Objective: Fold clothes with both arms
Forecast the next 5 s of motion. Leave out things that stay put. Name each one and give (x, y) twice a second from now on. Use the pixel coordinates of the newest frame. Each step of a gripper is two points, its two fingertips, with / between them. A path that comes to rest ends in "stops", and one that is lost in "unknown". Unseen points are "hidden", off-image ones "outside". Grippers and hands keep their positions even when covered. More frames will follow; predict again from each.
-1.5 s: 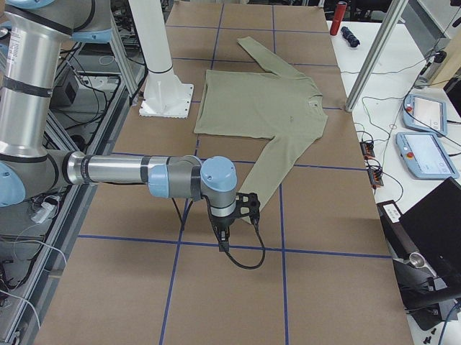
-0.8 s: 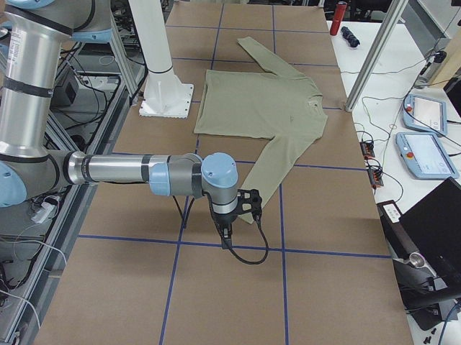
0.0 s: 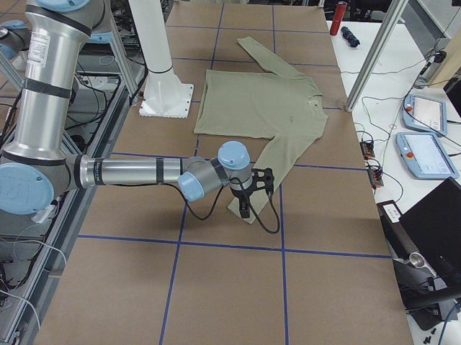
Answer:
robot's right gripper: (247, 193)/(247, 214) (249, 197)/(249, 215) (254, 207)/(253, 219) (251, 211)/(250, 223) (250, 215)/(249, 226) (249, 217)/(249, 226) (250, 220)/(249, 221) (253, 210)/(253, 210) (259, 179)/(259, 179) (275, 130)/(274, 130) (285, 91)/(285, 91)

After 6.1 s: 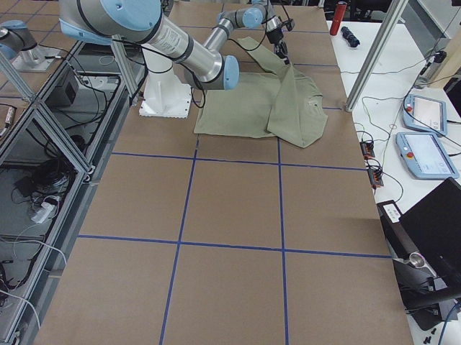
robot's left gripper: outside outside outside outside outside outside (255, 9)/(252, 14) (248, 26)/(247, 31) (243, 38)/(242, 41) (242, 40)/(241, 43) (241, 41)/(240, 44)
robot's right gripper: (288, 64)/(288, 65) (289, 61)/(289, 62) (290, 58)/(289, 61) (296, 53)/(294, 60) (299, 59)/(297, 68) (303, 86)/(306, 98) (289, 130)/(297, 145) (280, 139)/(289, 155) stops

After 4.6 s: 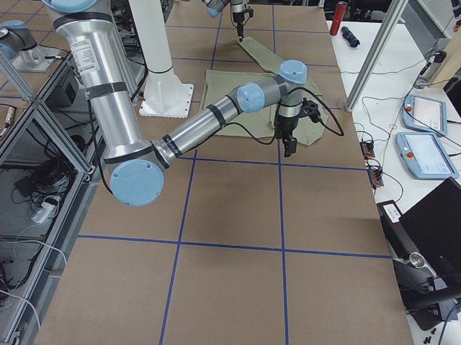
robot's left gripper: (242, 40)/(241, 43) (241, 41)/(240, 45) (240, 43)/(240, 45) (240, 43)/(240, 43) (242, 42)/(242, 42) (256, 42)/(256, 42) (276, 49)/(276, 50) (292, 68)/(292, 68) (285, 94)/(285, 94) (275, 110)/(275, 111) (271, 110)/(269, 117)
robot's right gripper: (279, 140)/(287, 156) (278, 140)/(286, 157) (278, 141)/(286, 157) (278, 141)/(286, 157) (278, 141)/(286, 158) (276, 144)/(284, 161) (276, 148)/(283, 165) stops

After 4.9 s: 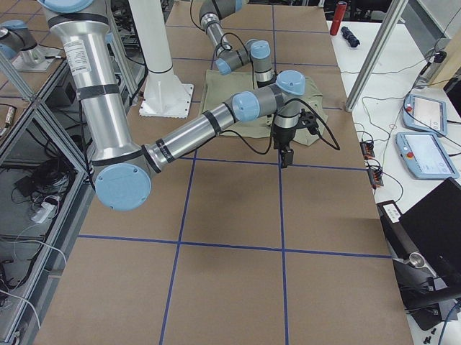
robot's left gripper: (271, 112)/(269, 117) (277, 94)/(273, 104) (289, 70)/(284, 78) (294, 49)/(287, 55) (294, 44)/(286, 49) stops
robot's right gripper: (276, 149)/(283, 167) (277, 142)/(284, 160) (281, 117)/(286, 131) (288, 103)/(293, 113) (285, 102)/(289, 108) (280, 111)/(284, 115) (281, 115)/(285, 119) (280, 115)/(284, 118) (279, 116)/(281, 117) (280, 118)/(280, 118) (286, 123)/(286, 123)

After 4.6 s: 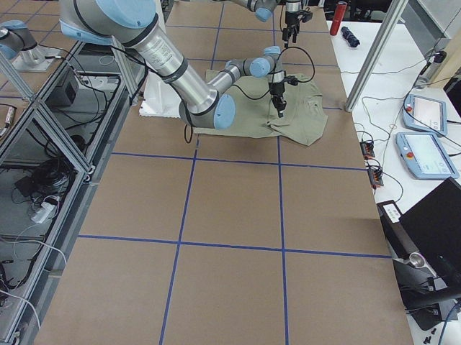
robot's left gripper: (293, 45)/(286, 49) (293, 44)/(286, 49) (293, 44)/(286, 49) (290, 41)/(283, 46) (266, 45)/(262, 50) (241, 53)/(239, 57) (220, 63)/(219, 67) (211, 68)/(210, 73) (210, 71)/(210, 75) stops
robot's right gripper: (281, 117)/(281, 118) (286, 126)/(286, 126) (287, 132)/(288, 132) (282, 121)/(287, 128) (257, 116)/(258, 129) (225, 110)/(221, 124) (214, 109)/(209, 124) (213, 109)/(209, 124) (213, 110)/(208, 124) (212, 110)/(208, 124) (210, 112)/(206, 126)

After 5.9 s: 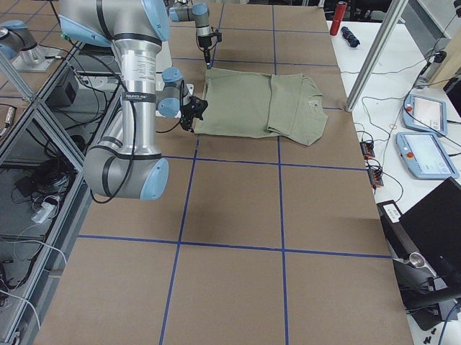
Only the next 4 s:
olive green long-sleeve shirt: (262, 106) (262, 106) (262, 106) (262, 106) (262, 105) (255, 102) (251, 100) (256, 103) (262, 106)
robot's left gripper: (209, 70)/(209, 70) (209, 71)/(209, 71) (209, 71)/(209, 71) (209, 71)/(209, 71) (209, 70)/(209, 71) (209, 69)/(209, 69) (198, 46)/(198, 46) (209, 41)/(209, 41) (251, 49)/(251, 49)
robot's right gripper: (202, 120)/(193, 132) (196, 126)/(189, 134) (198, 125)/(190, 133) (199, 128)/(192, 136) (198, 129)/(195, 133) (196, 126)/(196, 126) (184, 103)/(184, 104) (198, 92)/(197, 92) (235, 98)/(235, 98)

